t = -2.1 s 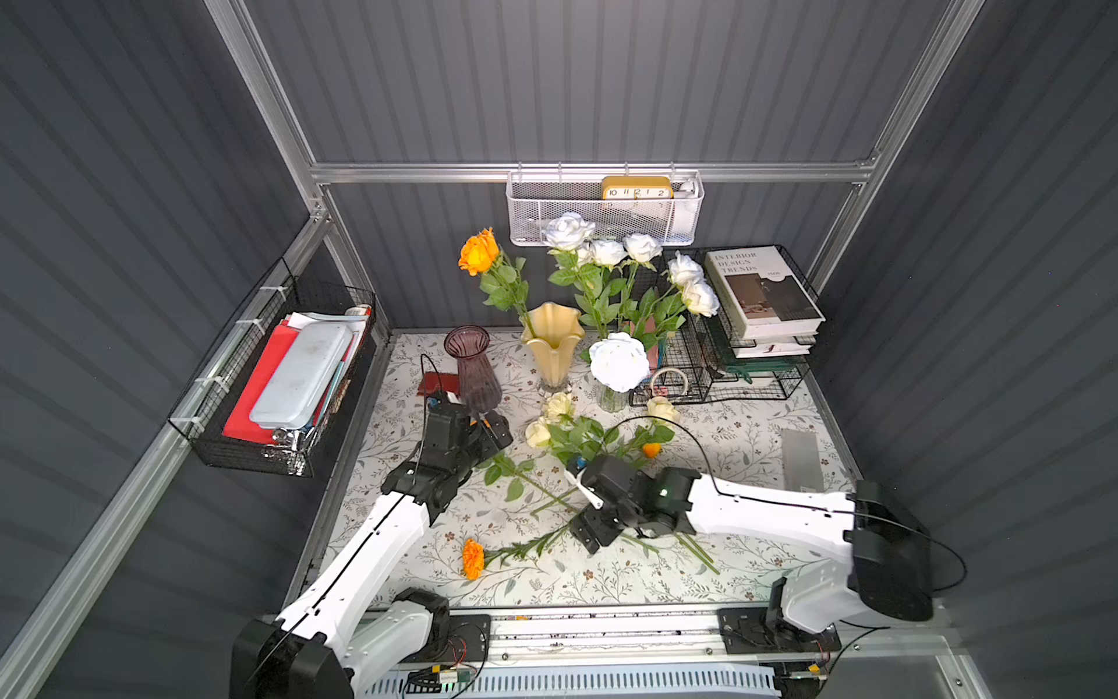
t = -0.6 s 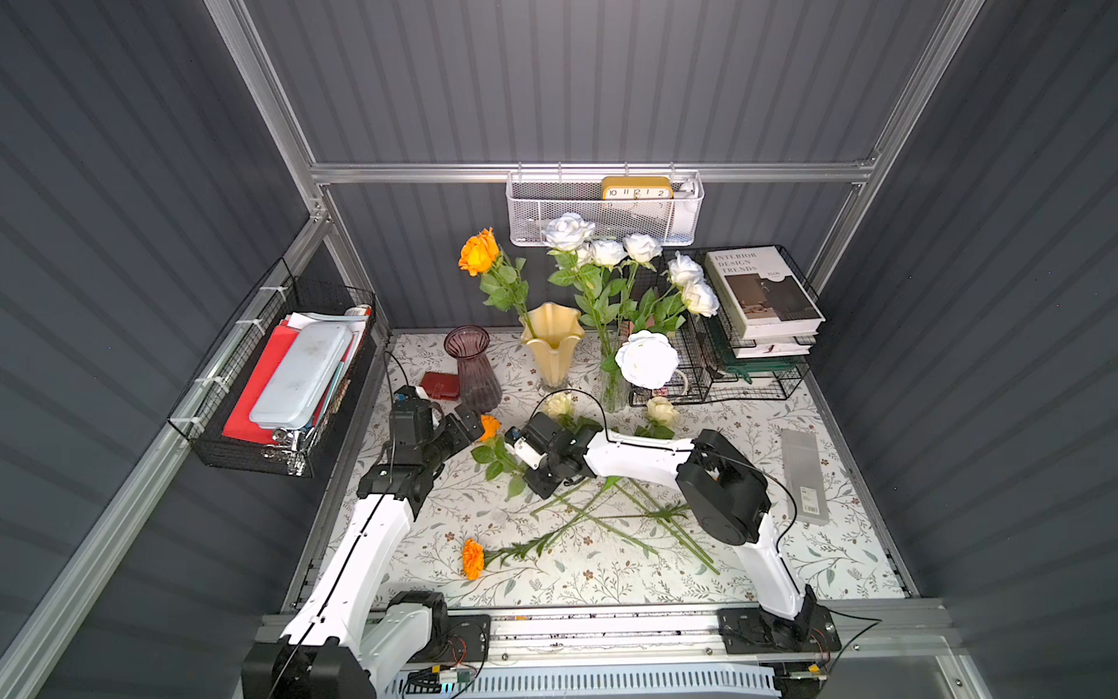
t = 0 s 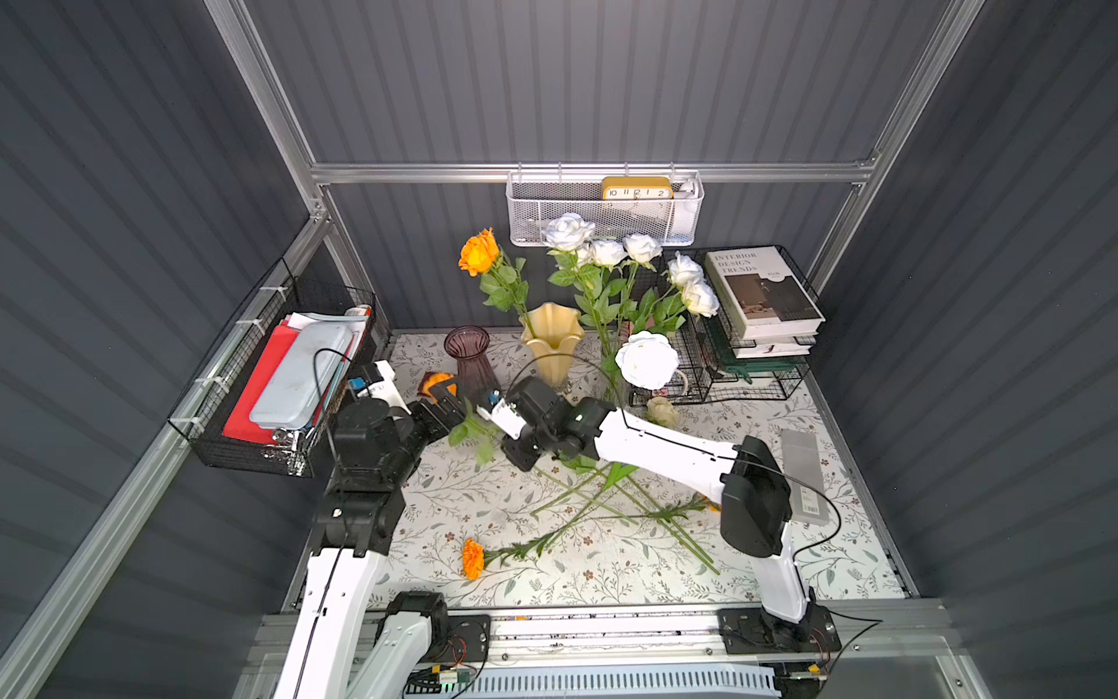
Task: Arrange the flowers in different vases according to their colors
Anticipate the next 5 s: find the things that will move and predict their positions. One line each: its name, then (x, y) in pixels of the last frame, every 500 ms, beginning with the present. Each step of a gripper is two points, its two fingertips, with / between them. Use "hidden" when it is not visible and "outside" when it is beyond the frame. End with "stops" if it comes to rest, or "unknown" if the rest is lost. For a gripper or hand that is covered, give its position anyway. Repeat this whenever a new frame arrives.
yellow rose: (482, 428) (430, 227) (486, 184) (493, 258) (494, 303) (484, 310) (475, 308) stops
robot's left gripper: (417, 403)/(456, 382) (408, 394)/(451, 377) (429, 416)/(469, 399) (438, 412)/(476, 396) stops
robot's right gripper: (502, 447)/(503, 446) (456, 289)/(458, 287) (495, 221)/(496, 219) (489, 273)/(520, 248) (487, 354)/(521, 316) (552, 510)/(570, 474) (576, 524)/(594, 490) (589, 530)/(602, 497) (596, 523)/(605, 492) (595, 522)/(602, 494) (592, 515)/(595, 506)

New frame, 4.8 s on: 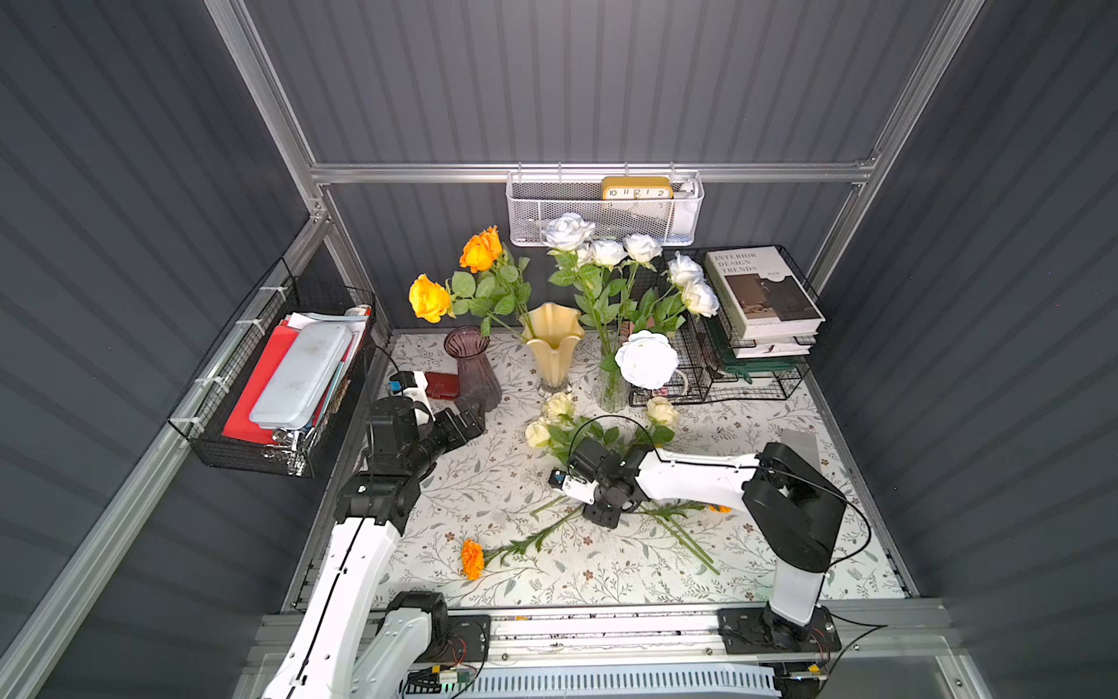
orange marigold: (667, 509) (681, 528) (686, 530) (688, 531) (688, 531) (688, 531) (688, 529) (684, 514) (662, 470) (565, 322) (468, 173)
robot's left gripper: (442, 419)/(480, 402) (442, 419)/(480, 402) (442, 419)/(480, 402) (507, 416)/(543, 418) (610, 491)/(645, 519) (618, 501)/(644, 532) (624, 507)/(644, 537) (638, 519)/(642, 525) (650, 511)/(650, 511) (681, 422)/(682, 423) (550, 261)/(551, 261)
robot's right gripper: (592, 517)/(596, 500) (599, 513)/(599, 513) (605, 521)/(611, 501) (636, 476)/(654, 462) (676, 464)/(697, 464) (676, 463)/(696, 464) (676, 465)/(695, 466) (679, 464)/(697, 465) (697, 449)/(715, 449) (721, 455)/(732, 443) (714, 483)/(716, 467)

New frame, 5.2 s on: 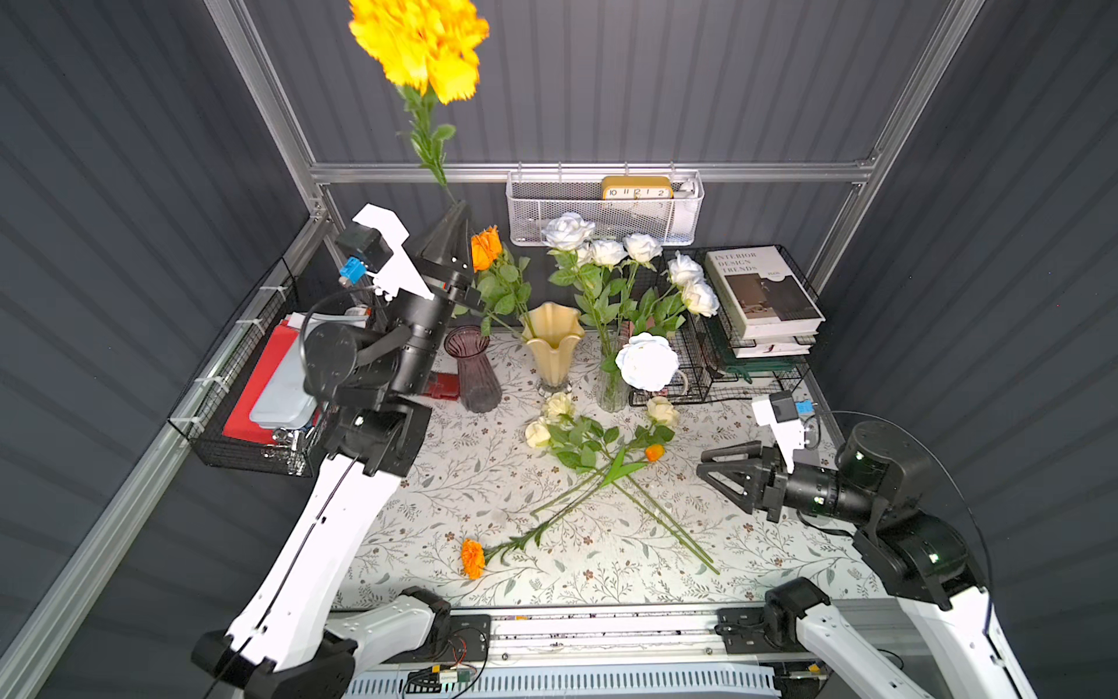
yellow rose: (475, 308) (475, 308) (475, 308) (472, 332) (468, 356) (477, 355) (610, 302) stops
orange marigold: (430, 114) (492, 146) (550, 201) (547, 252) (543, 302) (484, 306) (500, 294) stops
robot's left gripper: (468, 205)/(469, 205) (546, 241)/(546, 241) (551, 252)/(552, 252) (534, 267)/(564, 275) (522, 309)/(558, 309) (531, 354)/(571, 352) (528, 418)/(570, 417) (526, 420)/(568, 419) (523, 432)/(565, 432) (515, 438)/(557, 435) (498, 430)/(541, 423)
robot's right gripper: (697, 466)/(701, 454) (675, 456)/(680, 447) (669, 456)/(676, 446) (671, 461)/(679, 448) (670, 460)/(678, 445) (671, 461)/(679, 446) (664, 460)/(675, 451) (659, 466)/(672, 462) (611, 512)/(624, 502) (579, 532)/(585, 510) (573, 511)/(574, 491)

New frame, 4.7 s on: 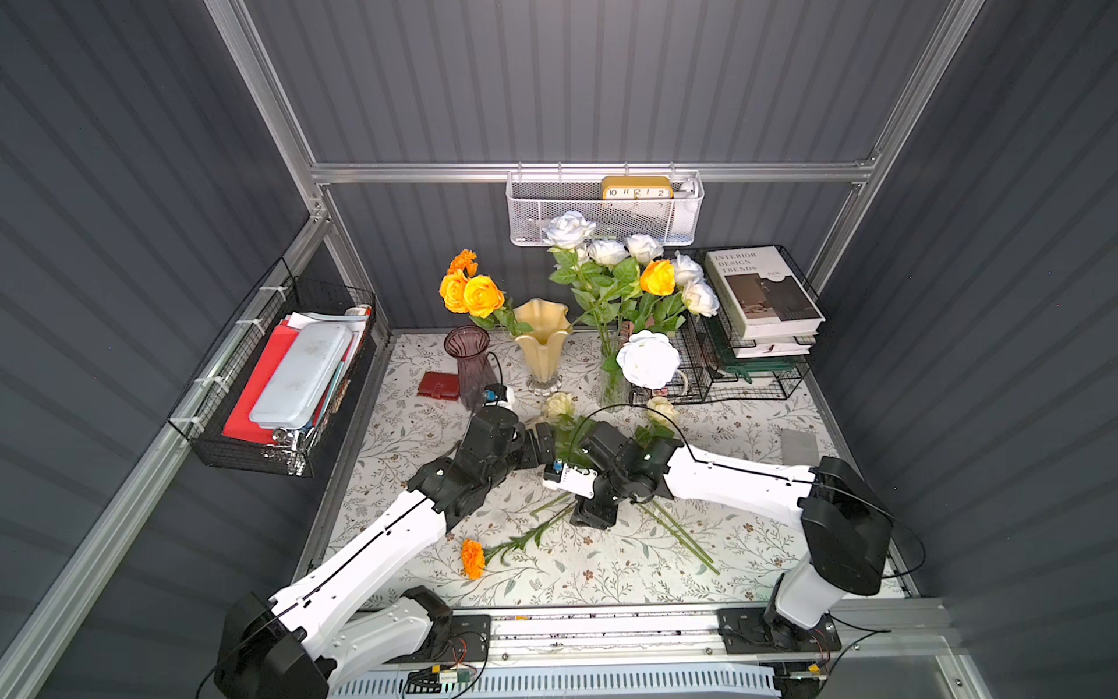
yellow-orange tulip: (608, 475) (608, 475) (608, 475) (608, 475) (608, 475) (608, 477) (607, 485) (609, 487) (627, 474) (640, 412) (578, 283)
robot's left gripper: (509, 436)/(552, 431) (501, 428)/(543, 423) (545, 480)/(581, 482) (569, 495)/(601, 503) (582, 490)/(606, 499) (587, 495)/(609, 504) (593, 495)/(609, 502) (603, 497)/(603, 497) (616, 485)/(617, 486) (646, 457)/(646, 458) (533, 331)/(534, 332)
robot's right gripper: (572, 523)/(575, 499) (575, 504)/(578, 485) (632, 455)/(646, 446) (641, 458)/(656, 451) (645, 462)/(660, 456) (648, 466)/(662, 460) (648, 467)/(663, 461) (650, 465)/(664, 459) (681, 446)/(697, 443) (720, 437)/(737, 438) (714, 440)/(731, 441)

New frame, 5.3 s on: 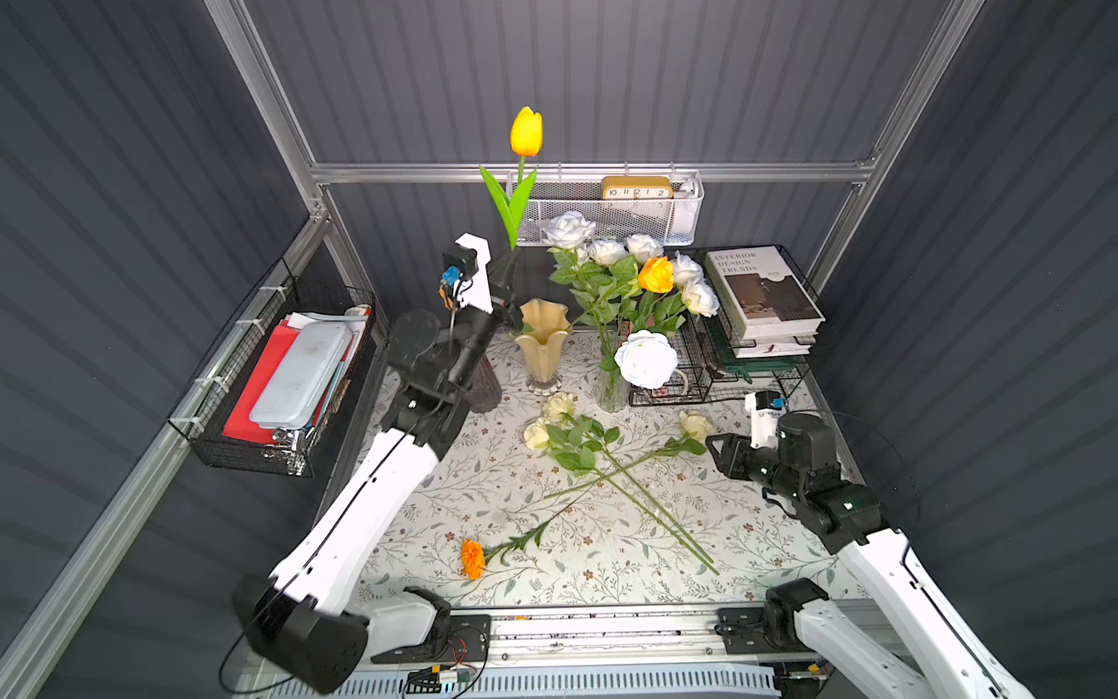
yellow-orange tulip: (515, 197) (536, 189) (547, 239) (544, 315) (543, 331) stops
robot's left gripper: (516, 252)/(517, 252) (537, 235)/(538, 235) (545, 272)/(546, 273) (520, 281)/(559, 288) (512, 343)/(557, 343) (500, 419)/(543, 416) (488, 443)/(531, 436) (484, 440)/(526, 433) stops
robot's right gripper: (707, 439)/(723, 440) (703, 442)/(718, 443) (702, 442)/(717, 442) (700, 443)/(717, 443) (682, 450)/(699, 449) (629, 497)/(642, 485) (590, 536)/(594, 512) (574, 524)/(568, 504) (559, 521)/(552, 503) (553, 522)/(547, 510) (556, 525)/(551, 515)

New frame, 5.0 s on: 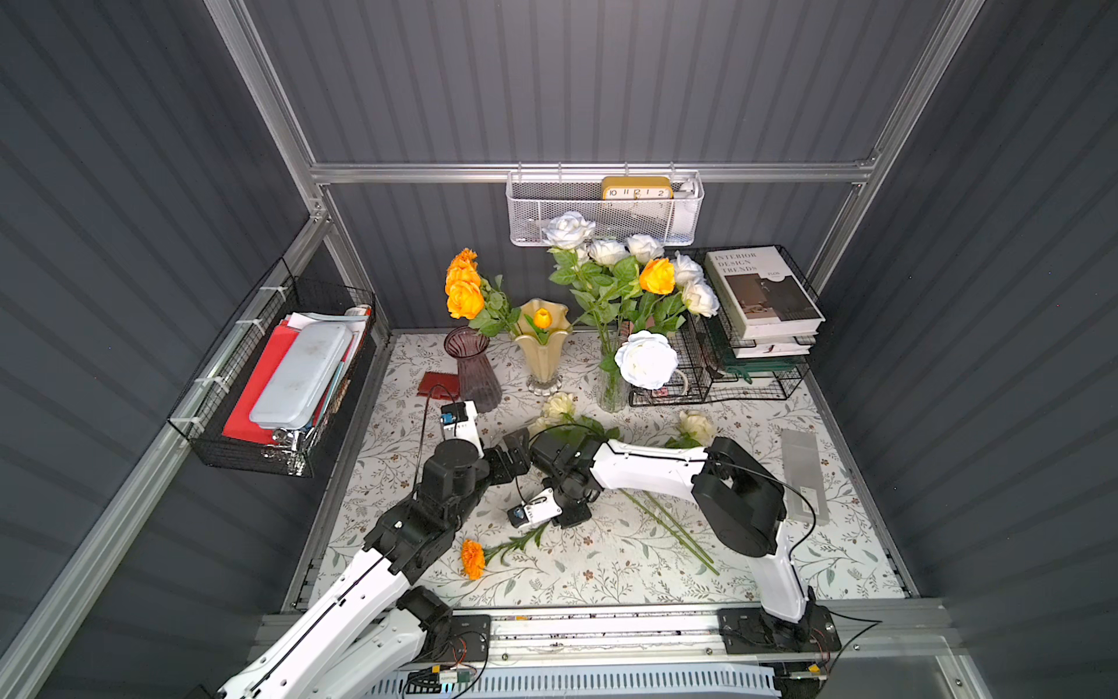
orange marigold: (515, 542) (515, 540) (518, 530) (519, 527) (491, 496) (446, 400) (434, 304) (461, 256) (482, 275) (487, 286) (487, 287)
robot's left gripper: (480, 439)/(523, 431) (480, 439)/(523, 431) (480, 438)/(523, 430) (492, 423)/(534, 423) (499, 384)/(540, 405) (369, 355)/(422, 368) (339, 366)/(396, 368) (347, 372)/(408, 373) (353, 373)/(414, 374) (363, 373)/(421, 374) (458, 393)/(507, 408)
robot's right gripper: (555, 524)/(550, 514) (556, 525)/(553, 520) (555, 524)/(555, 524) (562, 526)/(562, 526) (539, 507)/(539, 506) (471, 425)/(471, 425) (459, 311)/(459, 311) (477, 280)/(477, 280) (485, 307)/(509, 282) (497, 340)/(530, 305) (540, 471)/(571, 427)

